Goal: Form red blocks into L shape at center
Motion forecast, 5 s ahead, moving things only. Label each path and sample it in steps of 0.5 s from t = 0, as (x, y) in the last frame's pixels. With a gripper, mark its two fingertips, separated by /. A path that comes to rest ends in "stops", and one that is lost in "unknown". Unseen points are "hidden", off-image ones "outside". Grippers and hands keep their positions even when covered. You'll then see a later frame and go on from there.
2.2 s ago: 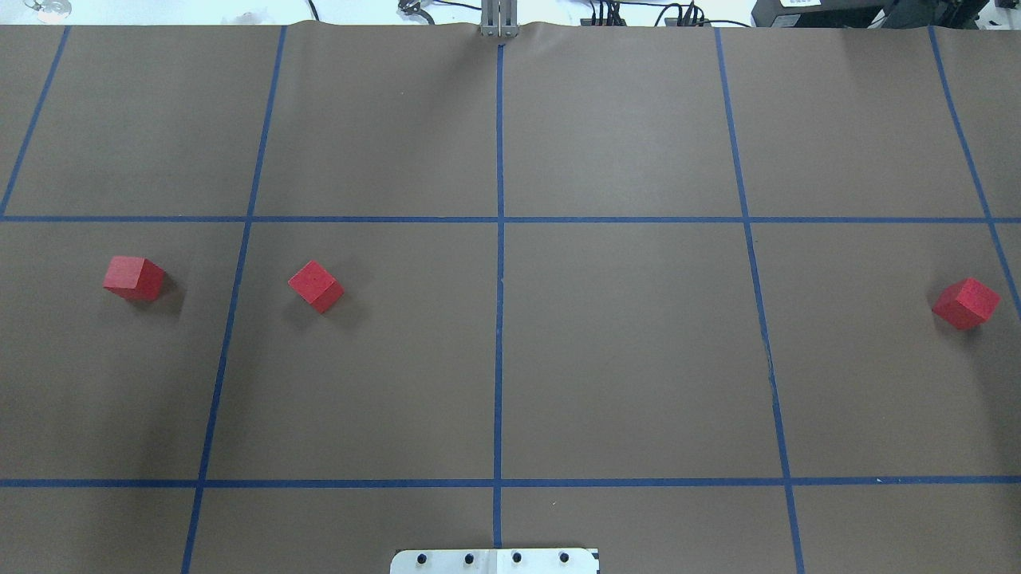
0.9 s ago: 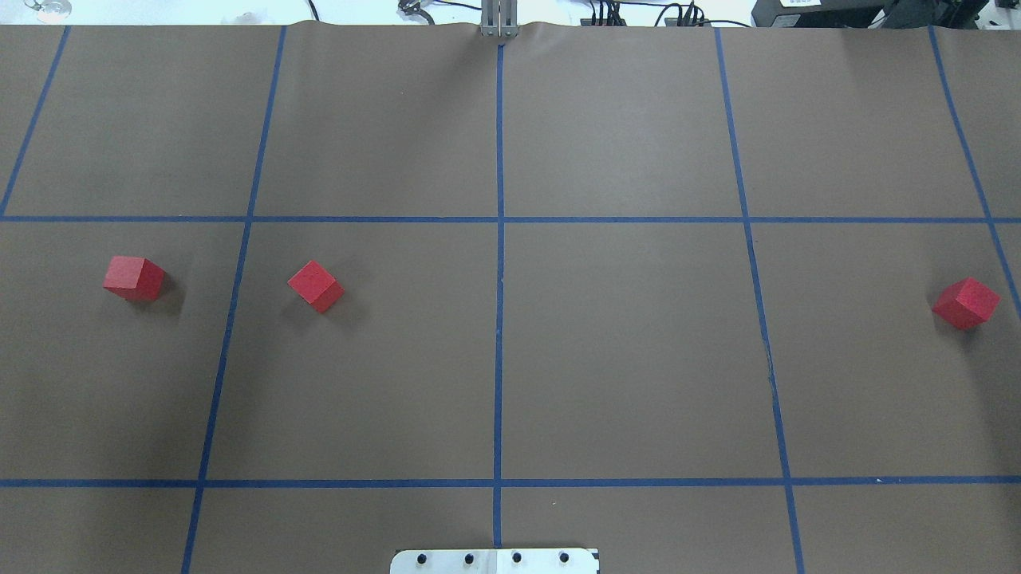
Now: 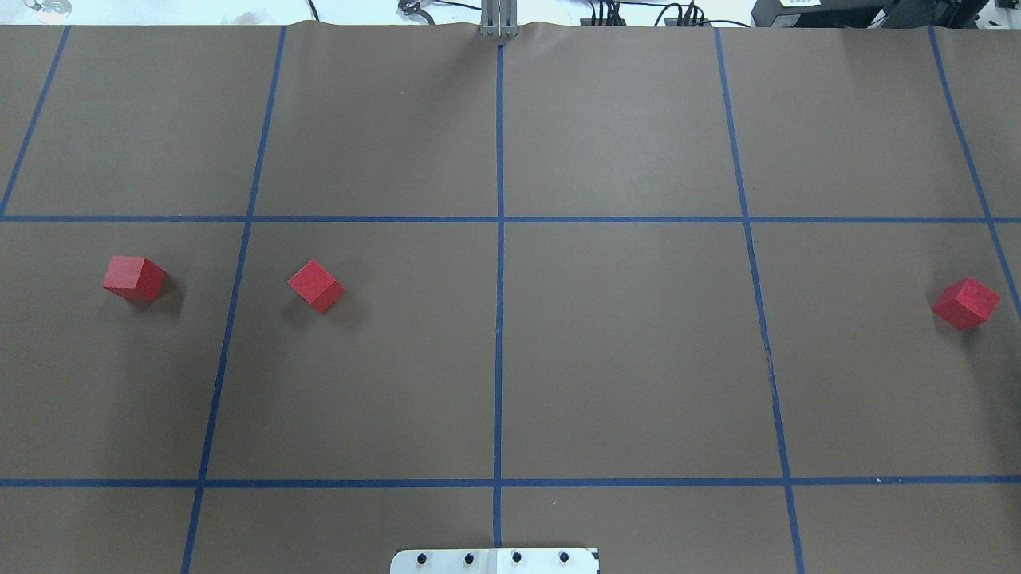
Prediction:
red block: (965, 303) (965, 303) (965, 303) (965, 302) (952, 288) (882, 271) (750, 266) (618, 262) (549, 301) (503, 329) (496, 333)
robot's right gripper: outside (966, 281)/(1004, 254) (955, 305)/(989, 277) (945, 309)/(977, 281) (940, 298)/(961, 281) (869, 250)/(895, 244) (718, 226)/(748, 229) (575, 253)/(609, 258) (501, 291)/(536, 294) (482, 310)/(517, 311) (477, 314)/(512, 315)

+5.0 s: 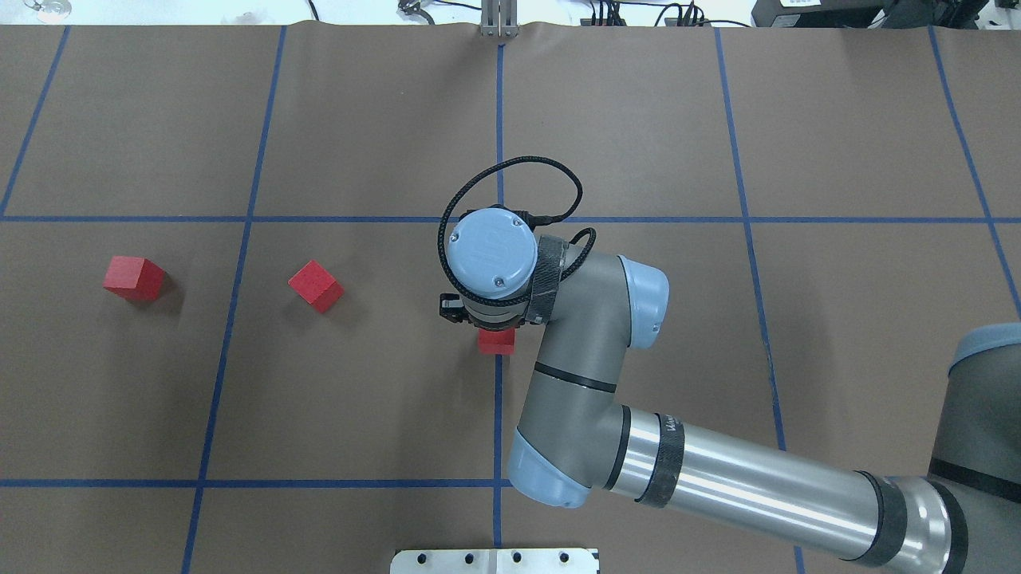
red block: (316, 285) (316, 285) (316, 285) (316, 285) (316, 285) (316, 285) (316, 285) (316, 285) (316, 285) (317, 285) (364, 272)
robot's left gripper: outside outside outside outside (13, 146)/(64, 172) (197, 202)/(239, 232) (252, 257)/(294, 290) (287, 264)/(329, 298) (291, 265)/(331, 300) (300, 272)/(330, 297) (333, 267)/(360, 284)
robot's right gripper: (477, 314)/(512, 315) (478, 320)/(512, 321) (467, 320)/(519, 322) (504, 261)/(568, 268) (668, 166)/(733, 165) (855, 146)/(918, 132) (987, 170)/outside (1000, 179)/outside (1001, 179)/outside (1001, 179)/outside (1010, 191)/outside

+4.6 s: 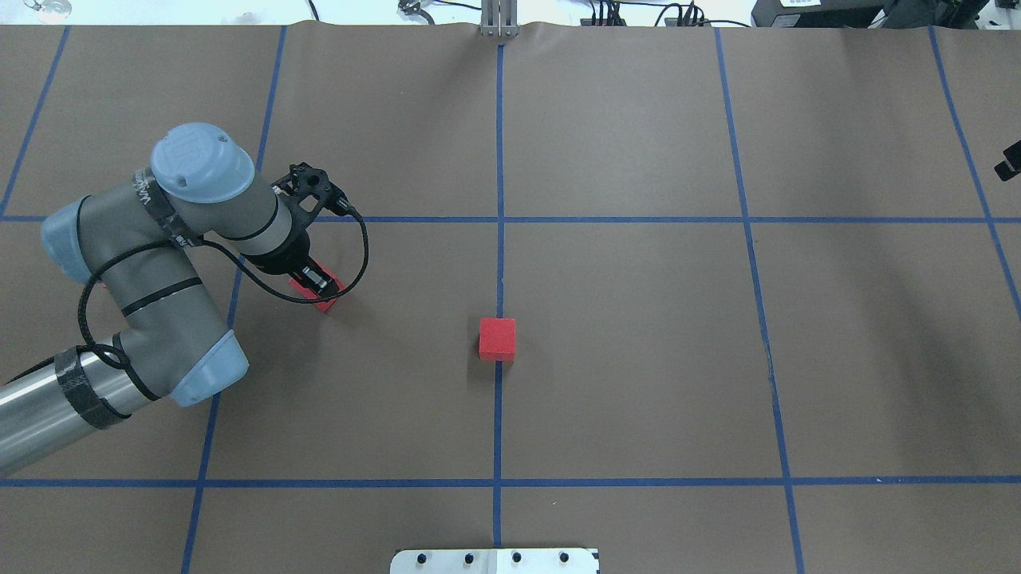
red block: (317, 285) (374, 269) (438, 258) (490, 273) (499, 282) (497, 287) (496, 290) stops
robot's left gripper: (304, 274)/(330, 296) (347, 262)/(375, 278) (456, 252)/(490, 258) (488, 271)/(522, 273) (485, 281)/(519, 281) (478, 283)/(513, 283) (481, 289)/(516, 289) stops
robot's right gripper: (1001, 180)/outside (1014, 194)/outside outside stops

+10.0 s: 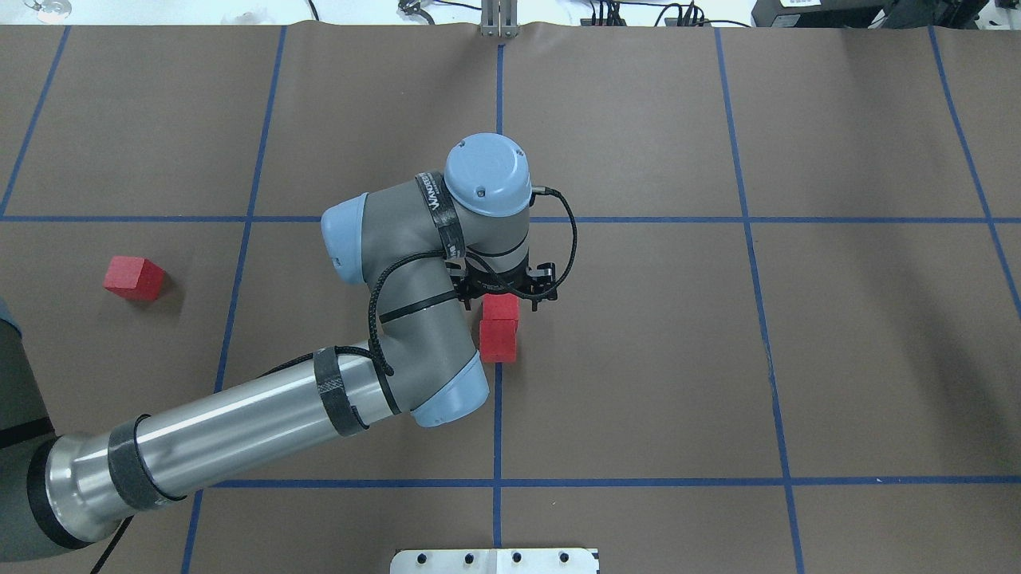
robot's left gripper: (472, 304)/(532, 305) (433, 300)/(494, 306) (260, 269)/(317, 287) (130, 256)/(192, 271) (91, 271)/(153, 281) (94, 273)/(151, 284) (94, 273)/(150, 283) (96, 272)/(152, 283) (102, 266)/(157, 278) (103, 263)/(157, 276) (86, 247)/(142, 261)

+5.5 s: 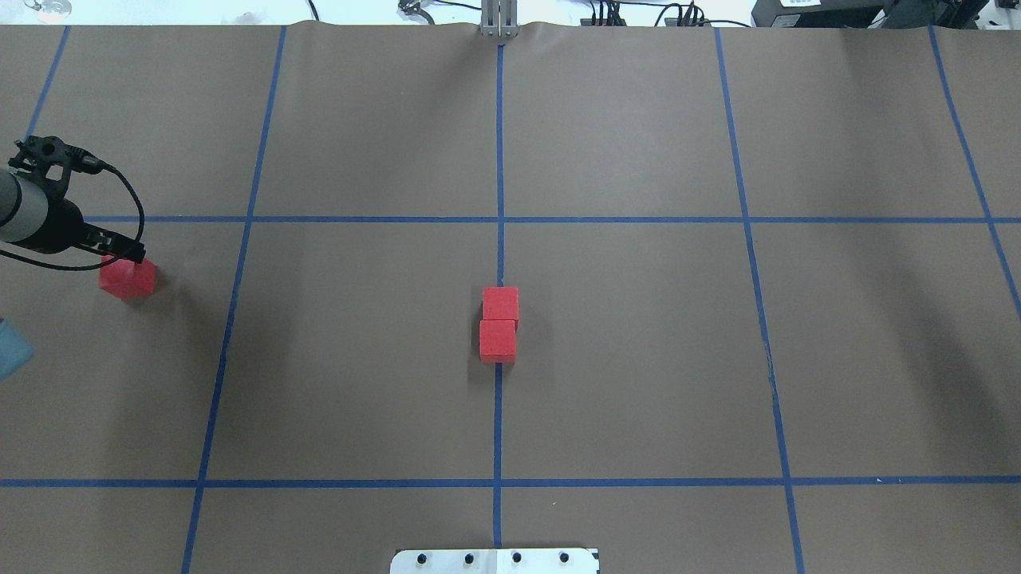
red block: (129, 276) (128, 276) (127, 276) (122, 277) (118, 278) (117, 279) (148, 251) (206, 209) (272, 202) (336, 234) (381, 257)
robot's left gripper: (86, 241)/(141, 256) (86, 245)/(143, 255) (88, 255)/(142, 258) (95, 262)/(139, 264) (95, 268)/(135, 270) (101, 271)/(135, 272) (139, 236)/(172, 240) (206, 174)/(233, 192) (255, 183)/(279, 204) (328, 236)/(348, 260) (379, 230)/(397, 257)

